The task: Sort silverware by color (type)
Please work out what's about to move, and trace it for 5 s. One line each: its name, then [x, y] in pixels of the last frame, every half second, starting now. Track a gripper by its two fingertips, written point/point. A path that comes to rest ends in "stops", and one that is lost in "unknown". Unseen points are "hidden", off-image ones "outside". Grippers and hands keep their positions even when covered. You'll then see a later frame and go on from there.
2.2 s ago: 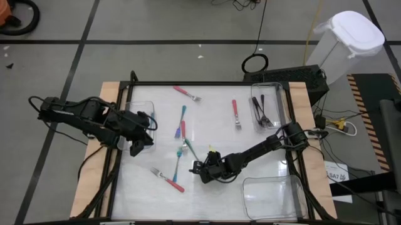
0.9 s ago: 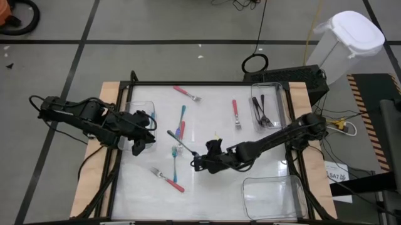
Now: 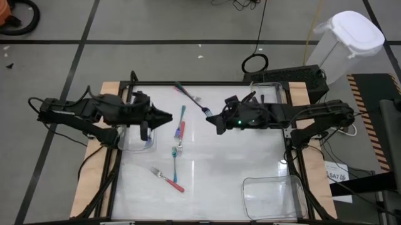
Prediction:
iridescent teal fork: [194, 99] [187, 95] [187, 94] [187, 94] [187, 94] [187, 94] [189, 100] [191, 108] [191, 111] [191, 109] [190, 107]
robot's left gripper: [173, 116]/[174, 119] [186, 105]/[188, 112] [193, 94]/[195, 102] [193, 95]/[194, 100] [194, 98]/[194, 100] [195, 101]/[195, 101] [195, 104]/[195, 104] [196, 116]/[196, 116] [196, 116]/[196, 116] [195, 113]/[195, 116] [181, 92]/[182, 96]
robot's right gripper: [206, 120]/[206, 120] [198, 115]/[198, 115] [197, 114]/[197, 114] [197, 114]/[197, 114] [197, 114]/[197, 114] [197, 114]/[197, 114] [197, 118]/[198, 116] [198, 126]/[199, 124] stops

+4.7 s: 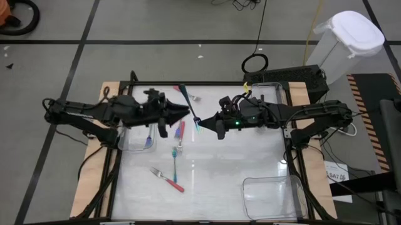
iridescent teal fork: [190, 108] [190, 107] [191, 102] [192, 99] [193, 98] [192, 97] [184, 98] [156, 97] [146, 104] [140, 111] [142, 118]
robot's left gripper: [190, 107]/[191, 111] [179, 87]/[179, 91] [190, 89]/[190, 93] [195, 88]/[195, 92] [195, 87]/[195, 91] [195, 89]/[195, 89] [187, 91]/[187, 91] [160, 89]/[160, 89] [133, 90]/[133, 90] [143, 105]/[143, 105] [147, 116]/[147, 116]
robot's right gripper: [199, 124]/[199, 124] [198, 122]/[198, 122] [197, 119]/[197, 119] [197, 115]/[197, 115] [197, 113]/[197, 113] [197, 111]/[197, 111] [197, 112]/[198, 110] [197, 108]/[199, 105] [198, 92]/[200, 91] [200, 84]/[202, 83] [199, 86]/[201, 85]

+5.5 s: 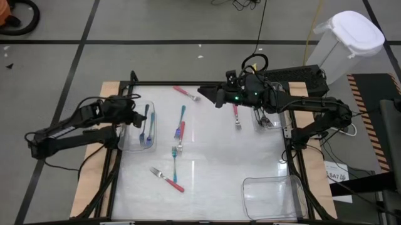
iridescent teal fork: [144, 126] [146, 127] [148, 127] [148, 128] [148, 130] stops
robot's left gripper: [147, 118]/[147, 118] [147, 118]/[147, 118] [150, 120]/[150, 120] [149, 121]/[149, 121] [150, 122]/[151, 122] [150, 121]/[151, 122] [151, 106]/[152, 107] [157, 103]/[158, 103] [173, 101]/[174, 102] [178, 108]/[184, 109] [179, 109]/[186, 111]
robot's right gripper: [198, 89]/[200, 88] [198, 90]/[200, 88] [198, 90]/[200, 88] [198, 89]/[200, 88] [198, 89]/[200, 88] [198, 90]/[200, 88] [198, 91]/[200, 90] [208, 96]/[210, 94] [233, 105]/[235, 102] [238, 110]/[240, 106] [236, 107]/[238, 104]

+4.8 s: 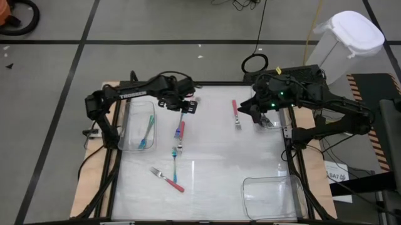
iridescent blue-purple fork: [180, 122] [180, 122] [180, 122] [180, 122] [180, 122] [181, 122] [183, 121] [190, 117] [200, 103] [212, 84] [220, 73]
robot's left gripper: [180, 110]/[186, 112] [177, 106]/[183, 108] [177, 113]/[184, 115] [178, 116]/[185, 118] [178, 119]/[185, 120] [181, 119]/[184, 119] [183, 118]/[183, 118] [188, 115]/[188, 115] [205, 98]/[205, 98] [212, 78]/[212, 78] [221, 68]/[221, 68]
robot's right gripper: [237, 110]/[240, 106] [233, 99]/[237, 97] [234, 94]/[238, 92] [234, 96]/[238, 93] [234, 105]/[236, 99] [234, 102]/[236, 97] [234, 102]/[236, 97] [234, 98]/[236, 94] [248, 102]/[252, 98] [244, 93]/[248, 90] [225, 90]/[229, 87]

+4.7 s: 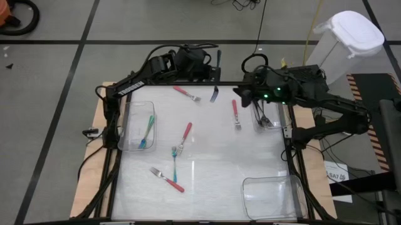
iridescent blue-purple fork: [217, 76] [221, 70] [225, 67] [227, 67] [227, 67] [226, 71] [226, 69] [214, 74] [209, 77] stops
robot's left gripper: [217, 72]/[217, 72] [221, 65]/[221, 65] [226, 62]/[226, 62] [227, 63]/[227, 63] [228, 65]/[229, 65] [222, 61]/[224, 63] [206, 52]/[206, 55] [205, 56]/[205, 61] [208, 58]/[206, 66] [214, 66]/[213, 73] [214, 65]/[214, 69]
robot's right gripper: [232, 90]/[237, 87] [223, 89]/[229, 85] [221, 88]/[227, 83] [220, 88]/[223, 85] [222, 86]/[223, 86] [224, 87]/[224, 87] [220, 88]/[220, 88] [207, 93]/[207, 93] [204, 95]/[204, 95] stops

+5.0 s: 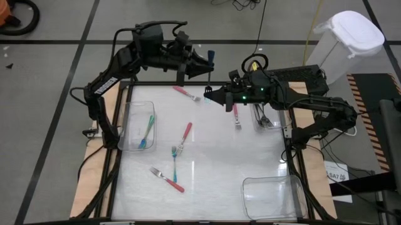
iridescent blue-purple fork: [209, 77] [209, 77] [209, 76] [205, 71] [199, 69] [193, 69] [178, 75] [155, 80] [143, 87] [131, 92] [122, 97]
robot's left gripper: [214, 65]/[214, 69] [213, 64]/[213, 65] [213, 64]/[213, 64] [205, 57]/[205, 58] [201, 57]/[201, 57] [195, 55]/[195, 55] [179, 61]/[179, 61] [155, 69]/[155, 69] [141, 76]/[141, 76] [132, 80]/[132, 80] [128, 86]/[128, 86]
robot's right gripper: [204, 95]/[204, 95] [204, 95]/[204, 95] [204, 94]/[204, 93] [204, 93]/[206, 92] [212, 95]/[214, 92] [228, 104]/[229, 98] [231, 105]/[232, 99] [227, 84]/[229, 81] [226, 83]/[228, 80] [221, 89]/[224, 85] [221, 89]/[224, 84]

